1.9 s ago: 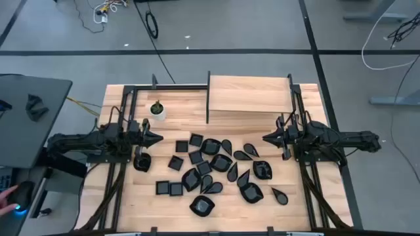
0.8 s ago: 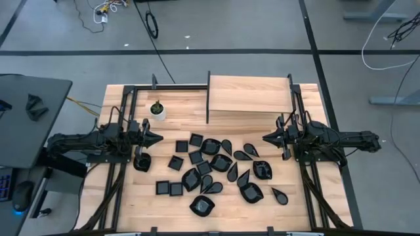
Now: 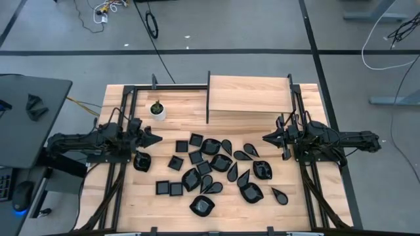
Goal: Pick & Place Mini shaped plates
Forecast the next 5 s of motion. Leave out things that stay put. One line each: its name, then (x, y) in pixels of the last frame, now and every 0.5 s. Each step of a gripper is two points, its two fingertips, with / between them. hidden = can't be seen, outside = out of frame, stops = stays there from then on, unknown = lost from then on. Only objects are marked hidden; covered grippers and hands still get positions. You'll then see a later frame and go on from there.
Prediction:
black square plate: (182, 146) (182, 146) (182, 146) (182, 146) (183, 146) (194, 144) (211, 135) (221, 132) stops
robot's left gripper: (162, 139)/(162, 139) (164, 141)/(164, 141) (173, 139)/(178, 139) (176, 148)/(179, 147) (178, 148)/(178, 148) (190, 143)/(190, 143) (208, 133)/(208, 133) (216, 127)/(216, 127) (216, 128)/(217, 128) stops
robot's right gripper: (263, 140)/(262, 138) (263, 140)/(262, 138) (263, 140)/(262, 138) (263, 140)/(262, 138) (263, 140)/(262, 138) (264, 139)/(263, 137) (289, 112)/(288, 110) (259, 116)/(259, 115) (228, 130)/(229, 127) (222, 130)/(224, 125) (224, 129)/(224, 128)

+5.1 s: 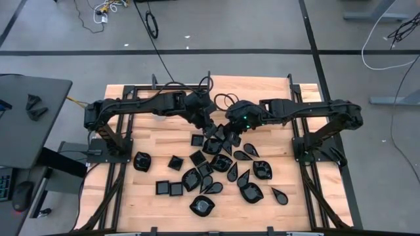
black square plate: (221, 133) (234, 138) (264, 96) (270, 83) stops
robot's left gripper: (218, 130)/(218, 131) (220, 126)/(222, 129) (209, 123)/(213, 127) (210, 129)/(213, 133) stops
robot's right gripper: (224, 129)/(225, 128) (238, 132)/(238, 132) (268, 92)/(268, 92) (275, 80)/(275, 80) (276, 79)/(276, 79) (276, 79)/(276, 79) (276, 79)/(277, 79) (276, 79)/(277, 79) (275, 81)/(277, 81) (270, 82)/(271, 82) (273, 85)/(273, 85)

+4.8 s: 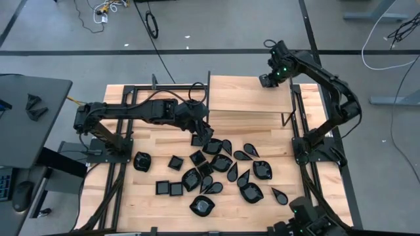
black teardrop plate: (251, 150) (251, 150) (251, 150) (251, 150) (251, 150) (250, 148) (244, 146) (235, 140) (228, 139) (226, 141) (225, 142)
robot's left gripper: (210, 127)/(213, 131) (210, 127)/(213, 131) (210, 127)/(213, 131) (196, 132)/(199, 136) (200, 130)/(203, 135) (204, 129)/(206, 134) (205, 129)/(208, 133) (218, 126)/(220, 131) (227, 128)/(228, 136) (227, 133)/(227, 138) (225, 139)/(225, 139)
robot's right gripper: (271, 83)/(271, 83) (275, 86)/(275, 86) (274, 83)/(274, 83) (254, 118)/(254, 118) (262, 157)/(267, 155) (254, 155)/(258, 155) (253, 154)/(253, 154) (240, 143)/(240, 143) (237, 144)/(237, 144) stops

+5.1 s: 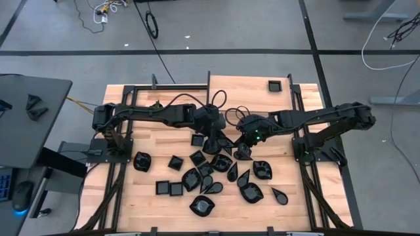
black teardrop plate: (225, 142) (230, 119) (228, 93) (228, 83) (247, 90) (249, 94) (249, 94) (250, 102) (248, 107) stops
robot's left gripper: (225, 139)/(225, 139) (226, 127)/(227, 127) (226, 87)/(226, 87) (220, 85)/(220, 85) (240, 88)/(240, 88) (242, 91)/(242, 92) (242, 91)/(243, 92) (243, 97)/(247, 101) (248, 102)/(251, 107) (245, 100)/(248, 104) (247, 103)/(247, 103)
robot's right gripper: (234, 144)/(235, 143) (250, 133)/(251, 131) (264, 128)/(265, 126) (265, 128)/(265, 126) (260, 113)/(262, 110) (253, 96)/(257, 92) (252, 93)/(252, 93) (254, 99)/(254, 99) (250, 104)/(250, 104) stops

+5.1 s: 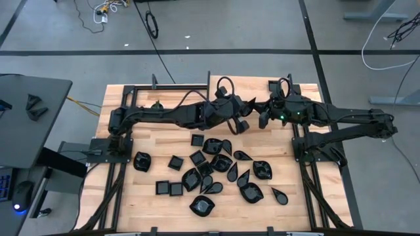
black teardrop plate: (247, 108) (243, 99) (239, 89) (236, 84) (233, 86) (230, 88) stops
robot's left gripper: (247, 103)/(248, 104) (247, 104)/(248, 104) (241, 96)/(242, 96) (231, 80)/(231, 80) (231, 87)/(231, 87) (229, 86)/(230, 86) (225, 82)/(230, 84) (223, 75)/(228, 77) (199, 88)/(203, 92) (191, 121)/(194, 125) (176, 133)/(178, 137)
robot's right gripper: (250, 105)/(251, 105) (250, 106)/(250, 105) (261, 111)/(264, 107) (265, 111)/(268, 107) (264, 110)/(267, 106) (264, 110)/(267, 107) (264, 110)/(267, 107) (264, 111)/(267, 107) (256, 114)/(258, 110) (237, 140)/(238, 137) (226, 154)/(228, 151)

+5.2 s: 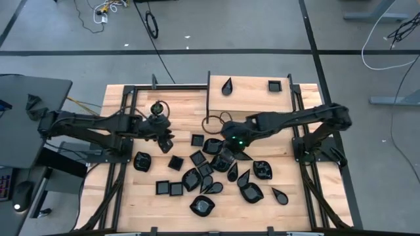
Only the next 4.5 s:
black leaf-shaped plate: (262, 170) (262, 170) hidden hidden (263, 170) (255, 168) (246, 140) (247, 98) (249, 89) (249, 88)
robot's right gripper: (224, 154)/(227, 152) (234, 169)/(237, 166) (263, 190)/(267, 187) (265, 169)/(271, 166) (264, 167)/(269, 164) (262, 167)/(262, 167) (246, 137)/(246, 137) (257, 93)/(257, 93) (256, 90)/(256, 90) (256, 89)/(260, 90)

